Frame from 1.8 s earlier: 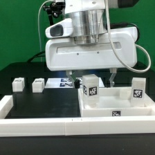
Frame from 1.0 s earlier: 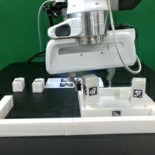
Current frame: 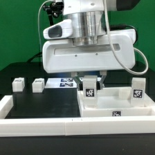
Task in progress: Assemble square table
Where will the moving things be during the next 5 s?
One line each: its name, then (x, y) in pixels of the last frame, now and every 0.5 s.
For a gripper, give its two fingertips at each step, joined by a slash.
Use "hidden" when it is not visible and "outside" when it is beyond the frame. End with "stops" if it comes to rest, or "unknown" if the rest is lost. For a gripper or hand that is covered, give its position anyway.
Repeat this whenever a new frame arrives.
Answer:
gripper: (84, 90)/(96, 89) (83, 89)/(94, 91) (88, 89)/(94, 91) (92, 88)/(95, 91) (86, 88)/(103, 92) (81, 89)/(106, 91) (77, 91)/(105, 89) (82, 91)/(99, 89) (84, 90)/(97, 90) (85, 90)/(96, 91) (89, 90)/(95, 92)

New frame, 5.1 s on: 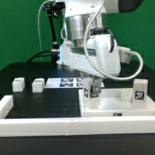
gripper: (89, 90)/(95, 92) (87, 89)/(98, 93) (82, 90)/(106, 92) (80, 91)/(109, 90) (80, 91)/(104, 90) (86, 91)/(98, 90) (85, 91)/(98, 91) (87, 90)/(96, 92) (88, 90)/(95, 92) (87, 89)/(100, 93) (83, 90)/(109, 92)

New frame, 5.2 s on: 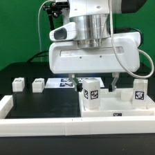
gripper: (81, 91)/(109, 91) (81, 92)/(109, 90) (79, 93)/(105, 90) (86, 92)/(97, 91) (85, 92)/(97, 92) (88, 92)/(98, 93) (87, 91)/(100, 94) (82, 92)/(109, 93) (81, 92)/(109, 91) (78, 93)/(103, 89) (81, 93)/(99, 89)

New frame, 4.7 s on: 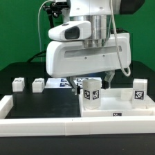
gripper: (78, 93)/(102, 89) (85, 92)/(95, 90) (84, 92)/(96, 91) (85, 92)/(98, 92) (87, 92)/(98, 93) (85, 92)/(99, 94) (81, 92)/(109, 92) (80, 93)/(107, 91) (80, 95)/(102, 91) (85, 94)/(95, 92) (85, 94)/(96, 92)

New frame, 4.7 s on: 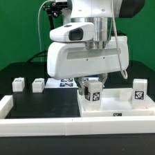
white table leg: (93, 96) (92, 96) (92, 96) (92, 96) (92, 96) (92, 96) (92, 96) (92, 96) (92, 96) (92, 96) (89, 96)
gripper: (85, 94)/(95, 92) (84, 93)/(96, 93) (85, 93)/(97, 93) (89, 93)/(99, 94) (88, 92)/(100, 95) (84, 91)/(108, 94) (82, 92)/(110, 92) (81, 93)/(108, 91) (81, 94)/(104, 91) (86, 93)/(97, 92) (79, 93)/(92, 92)

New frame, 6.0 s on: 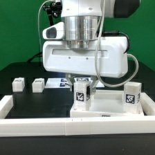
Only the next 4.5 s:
white table leg: (82, 96) (87, 98) (89, 98) (89, 98) (89, 98) (89, 98) (89, 98) (88, 98) (82, 98) (79, 98)
white square tabletop: (107, 105) (113, 106) (115, 106) (115, 106) (115, 106) (115, 106) (115, 106) (114, 106) (107, 106) (104, 106)
white table leg: (132, 97) (137, 97) (140, 97) (140, 97) (140, 97) (140, 97) (140, 97) (138, 97) (132, 97) (130, 98)
gripper: (77, 92)/(88, 94) (74, 91)/(98, 94) (76, 82)/(100, 85) (74, 84)/(99, 86) (63, 90)/(89, 90) (64, 93)/(89, 94) (61, 97)/(86, 98) (58, 101)/(83, 102) (69, 101)/(72, 101) (70, 101)/(72, 101)

